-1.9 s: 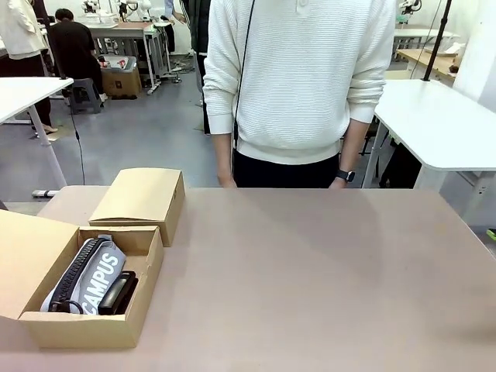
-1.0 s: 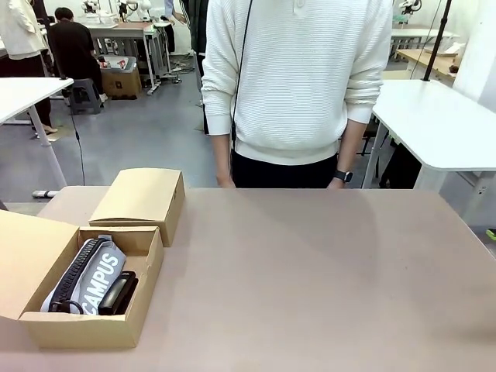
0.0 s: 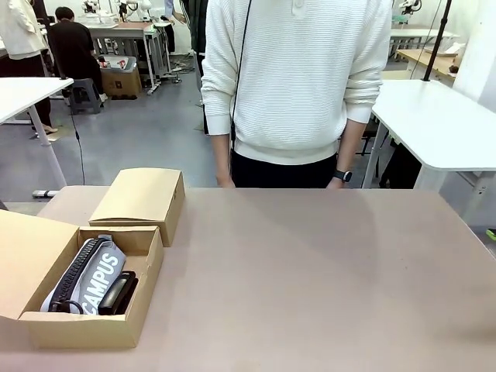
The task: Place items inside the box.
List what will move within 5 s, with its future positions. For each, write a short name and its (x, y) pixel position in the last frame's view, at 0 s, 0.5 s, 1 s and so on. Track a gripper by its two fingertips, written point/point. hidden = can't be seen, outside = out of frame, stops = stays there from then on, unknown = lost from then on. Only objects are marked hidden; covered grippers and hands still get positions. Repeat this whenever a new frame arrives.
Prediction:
cardboard box lid: (17, 257) (17, 253) (17, 247) (22, 237) (33, 235) (64, 250) (94, 264) (94, 267) (94, 270) (94, 267) (93, 264)
robot's left gripper: outside outside outside outside outside/(25, 185) (28, 241)/(65, 201) (97, 235)/(111, 200) (131, 248)/(139, 216) (121, 279)/(140, 244) (119, 275)/(137, 238) (59, 207)/(76, 175)

